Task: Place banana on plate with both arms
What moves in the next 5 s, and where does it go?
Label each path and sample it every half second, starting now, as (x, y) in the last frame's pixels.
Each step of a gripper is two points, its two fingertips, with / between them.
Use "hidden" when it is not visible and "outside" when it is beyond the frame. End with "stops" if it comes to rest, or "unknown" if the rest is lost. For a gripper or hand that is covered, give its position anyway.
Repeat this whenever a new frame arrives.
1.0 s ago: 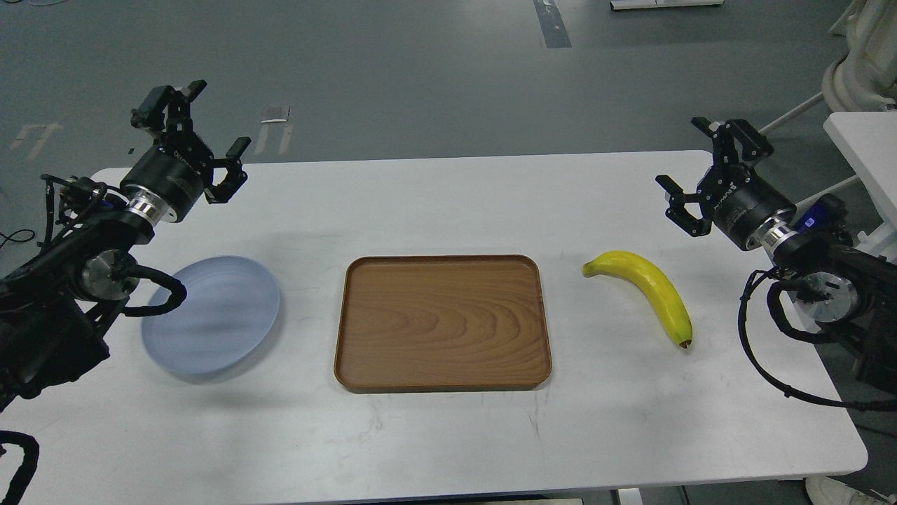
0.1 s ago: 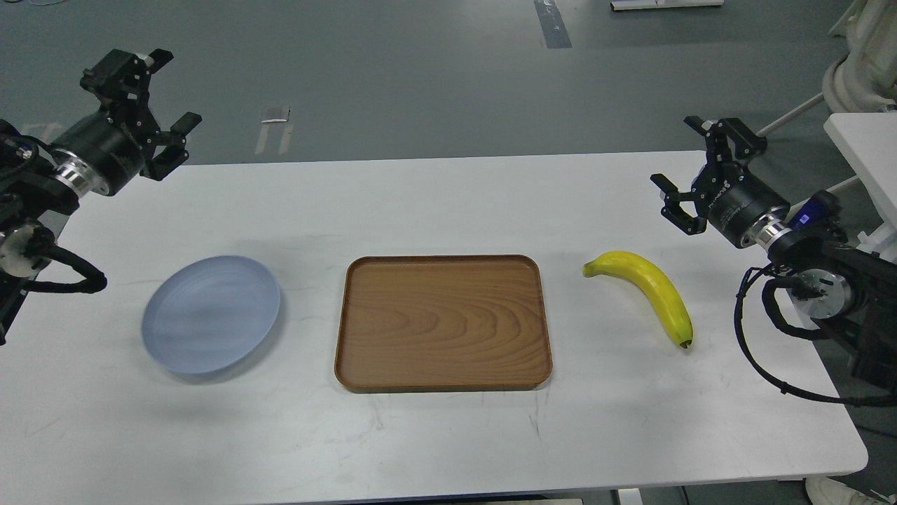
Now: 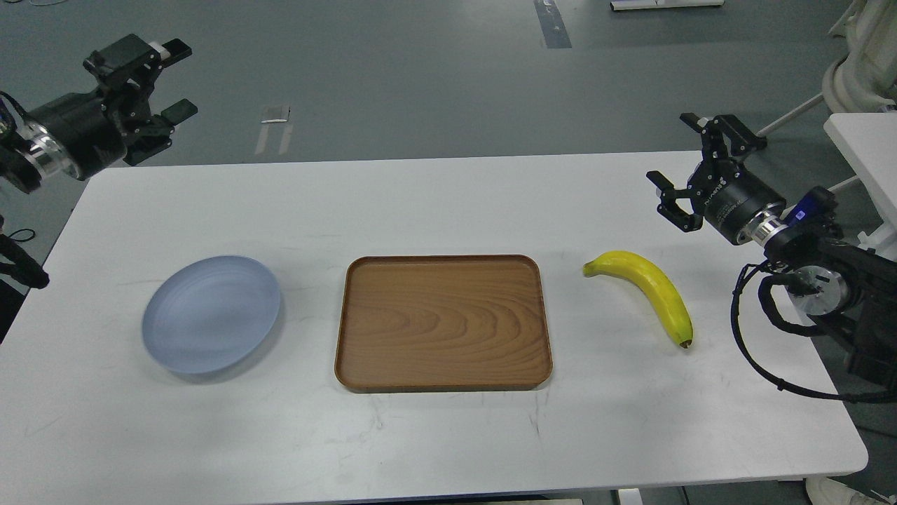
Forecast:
light blue plate: (212, 314) (212, 314) (212, 314) (212, 314) (214, 313) (263, 264) (380, 261) (436, 293) (438, 309) (444, 317) (444, 317)
robot's left gripper: (175, 43)/(183, 99) (173, 200)/(124, 194) (160, 290)/(110, 284) (155, 314)/(132, 313) (154, 308)/(154, 308) (164, 269)/(164, 269) (320, 219)/(320, 219) (390, 253)/(390, 253) (393, 271)/(393, 271) (408, 276)/(366, 266) (308, 62)/(312, 117)
robot's right gripper: (690, 117)/(656, 171) (670, 123)/(637, 176) (670, 119)/(638, 173) (672, 120)/(640, 174) (672, 121)/(640, 175) (673, 120)/(640, 173) (675, 119)/(642, 173) (696, 112)/(662, 167) (705, 110)/(670, 165) stops

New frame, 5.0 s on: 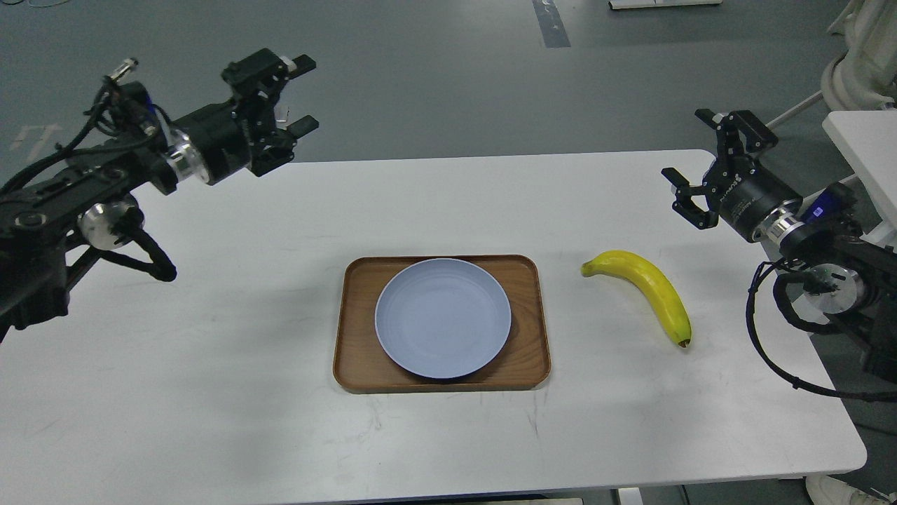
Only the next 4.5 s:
yellow banana: (648, 288) (648, 288) (648, 288) (648, 288) (645, 290) (590, 210) (457, 261) (458, 281) (454, 299) (454, 299)
robot's left gripper: (296, 60)/(304, 116) (146, 99)/(191, 151) (155, 98)/(200, 150) (153, 96)/(198, 148) (153, 95)/(198, 148) (151, 89)/(197, 142) stops
robot's right gripper: (705, 114)/(670, 168) (644, 144)/(658, 186) (644, 254)/(688, 240) (626, 289)/(665, 271) (643, 295)/(647, 293) (600, 215)/(605, 212) (456, 262)/(462, 257) (457, 285)/(467, 277) (449, 297)/(480, 276) (437, 155)/(476, 169)

